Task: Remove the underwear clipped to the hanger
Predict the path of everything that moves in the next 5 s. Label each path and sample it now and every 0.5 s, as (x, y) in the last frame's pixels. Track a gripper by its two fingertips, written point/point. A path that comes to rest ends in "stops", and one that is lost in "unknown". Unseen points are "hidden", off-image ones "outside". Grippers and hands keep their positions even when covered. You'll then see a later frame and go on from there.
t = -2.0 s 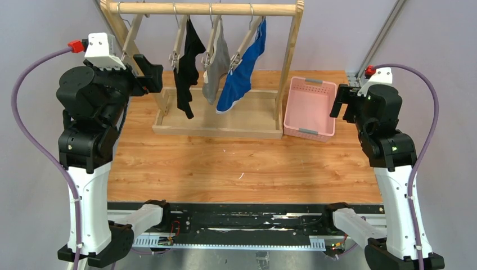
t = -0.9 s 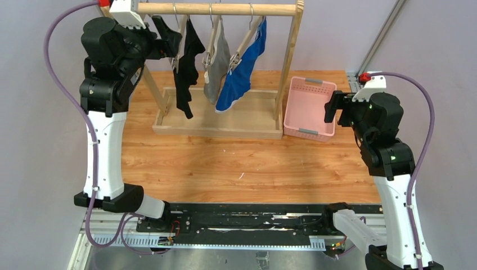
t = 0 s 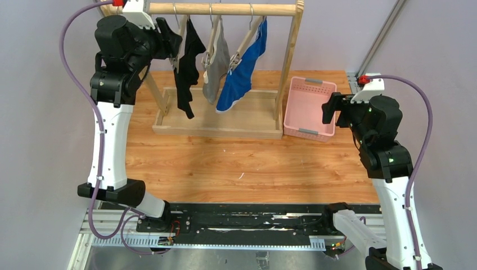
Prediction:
black underwear: (187, 66) (187, 63) (189, 59) (189, 63) (186, 74) (178, 141) (211, 170) (233, 162) (238, 162) (238, 161) (226, 168)
wooden clip hanger: (180, 41) (178, 39) (178, 36) (177, 41) (174, 53) (181, 120) (214, 147) (232, 141) (235, 140) (236, 139) (237, 132)
robot's left gripper: (166, 36)/(181, 37) (173, 39)/(181, 39) (179, 38)/(180, 38) (172, 38)/(173, 38) (172, 60)/(172, 60) (178, 126)/(178, 126) (207, 153)/(207, 153) (222, 147)/(222, 148) (225, 144)/(225, 145) stops
robot's right gripper: (324, 105)/(349, 104) (322, 105)/(347, 104) (322, 106)/(347, 105) (319, 108)/(343, 107) (315, 108)/(338, 106) (305, 108)/(326, 106) (278, 122)/(291, 112) (275, 135)/(277, 118) (269, 138)/(269, 122) (267, 134)/(267, 129) (267, 137)/(268, 122)

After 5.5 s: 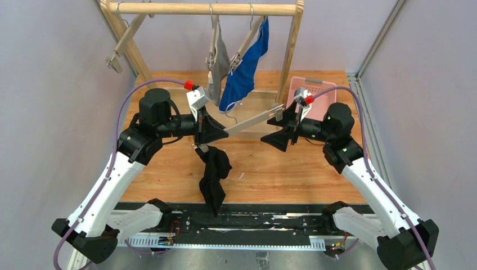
black underwear: (214, 175) (225, 171) (230, 167) (233, 167) (236, 167) (237, 166) (239, 165) (240, 164) (240, 165) (241, 166) (244, 176)
wooden clip hanger: (239, 126) (244, 118) (243, 110) (247, 109) (251, 110) (252, 111) (252, 111) (254, 111) (256, 111) stops
robot's left gripper: (228, 133)/(229, 134) (234, 128)/(234, 128) (232, 124)/(232, 124) (237, 123)/(237, 123) (240, 124)/(240, 124) (240, 123)/(240, 124) (240, 121)/(241, 124) (234, 125)/(237, 134) (232, 128)/(236, 137) (226, 129)/(233, 140) (232, 136)/(232, 137)
robot's right gripper: (261, 138)/(267, 122) (252, 129)/(260, 112) (254, 117)/(262, 101) (250, 110)/(254, 94) (247, 105)/(249, 91) (245, 104)/(246, 96) (245, 104)/(246, 102) (245, 105)/(245, 103) (247, 106)/(247, 104) stops

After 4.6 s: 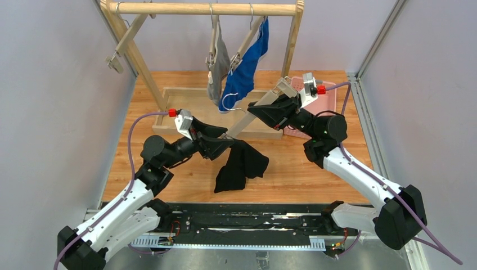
black underwear: (241, 166) (245, 180) (245, 180) (245, 180) (245, 180) (245, 180) (245, 180) (244, 181) (242, 182) (249, 174) (278, 136)
wooden clip hanger: (257, 110) (259, 109) (259, 109) (257, 110) (255, 110) (235, 113) (209, 116) (187, 117) (174, 118) (169, 112) (169, 87)
grey underwear: (218, 65) (218, 65) (218, 65) (218, 65) (218, 65) (218, 65) (218, 65) (215, 63) (211, 62) stops
robot's left gripper: (228, 130)/(234, 139) (230, 133)/(233, 139) (230, 123)/(235, 134) (237, 123)/(240, 130) (240, 130)/(241, 130) (236, 130)/(237, 130) (200, 137)/(201, 137) (173, 145)/(174, 145) (168, 141)/(168, 141) (172, 129)/(173, 129) (167, 96)/(167, 96)
robot's right gripper: (249, 106)/(249, 104) (249, 104)/(249, 102) (249, 105)/(249, 103) (248, 107)/(248, 105) (246, 107)/(247, 105) (242, 116)/(244, 102) (244, 148)/(253, 133) (247, 179)/(256, 163) (247, 192)/(253, 180) (255, 181)/(255, 180) (285, 135)/(286, 134)

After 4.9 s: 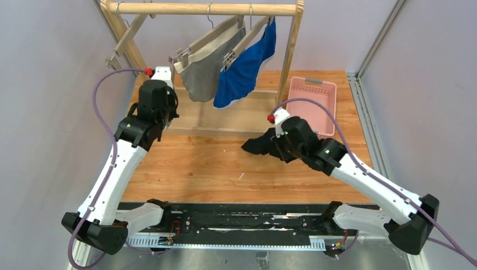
black underwear: (271, 145) (307, 100) (308, 100) (305, 105) (304, 110) stops
wooden clip hanger: (170, 91) (163, 69) (163, 53) (163, 49) (159, 46) (154, 41) (155, 34) (150, 32) (149, 36) stops
robot's left gripper: (169, 104)/(170, 104) (160, 77)/(161, 77) (162, 65)/(162, 65) (162, 62)/(162, 62) (157, 61)/(157, 61) (152, 50)/(153, 50) (156, 44)/(156, 44) (148, 42)/(153, 42) (129, 42)/(151, 43) (115, 43)/(140, 44) (164, 23)/(187, 30)
robot's right gripper: (278, 145)/(280, 144) (321, 99)/(322, 99) (320, 96)/(321, 96) (310, 107)/(311, 107) (302, 110)/(316, 109) (304, 105)/(320, 104) (299, 111)/(314, 109) (289, 113)/(304, 110) (291, 112)/(307, 108) (295, 110)/(311, 106) (300, 100)/(319, 97)

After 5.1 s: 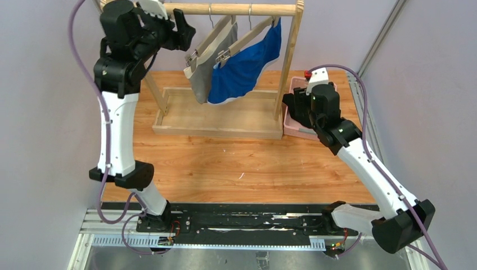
grey underwear: (210, 63) (209, 62) (209, 62) (210, 61) (210, 60) (212, 58) (214, 55) (213, 53) (205, 63) (193, 97) (200, 153)
wooden clip hanger: (209, 38) (209, 38) (209, 37) (209, 37) (209, 36) (209, 34) (209, 32) (207, 30) (198, 39) (190, 76) (198, 133)
robot's left gripper: (174, 23)/(194, 29) (183, 26)/(201, 31) (190, 30)/(205, 37) (197, 34)/(206, 38) (201, 36)/(206, 38) (202, 39)/(209, 42) (205, 41)/(206, 41) (203, 37)/(203, 37) (194, 46)/(195, 46) (184, 87)/(184, 87) (192, 141)/(193, 141)
robot's right gripper: (300, 100)/(320, 97) (297, 107)/(317, 103) (295, 108)/(314, 104) (296, 109)/(315, 104) (296, 109)/(315, 104) (296, 110)/(315, 105) (296, 111)/(315, 105) (295, 113)/(314, 108) (294, 114)/(312, 109) (291, 114)/(309, 108) (276, 117)/(292, 111)

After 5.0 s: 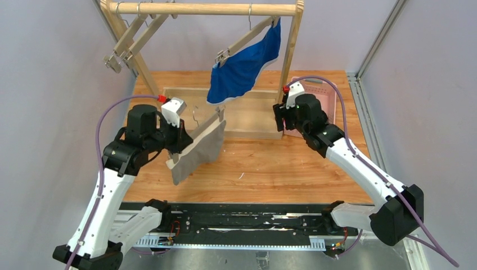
grey underwear: (199, 152) (213, 164) (221, 162) (222, 160) (223, 160) (212, 163) (188, 176) (214, 155) (220, 152) (236, 154) (238, 152)
wooden clip hanger: (197, 133) (209, 143) (217, 147) (218, 144) (219, 143) (220, 140) (224, 131) (231, 111) (239, 105) (247, 104) (253, 103)
robot's left gripper: (192, 139)/(192, 139) (200, 151)/(200, 152) (208, 153)/(208, 154) (209, 151)/(209, 152) (209, 149)/(209, 150) (209, 148)/(209, 149) (210, 141)/(210, 141) (220, 115)/(220, 115) (231, 117)/(231, 118) (236, 114)/(236, 114) (246, 117)/(246, 117)
robot's right gripper: (276, 117)/(293, 111) (258, 123)/(266, 111) (259, 130)/(257, 114) (257, 132)/(253, 116) (254, 133)/(250, 119) (251, 128)/(251, 127) (253, 128)/(254, 116) (266, 121)/(276, 107) (258, 112)/(265, 102) (260, 102)/(262, 91) (259, 98)/(259, 90)

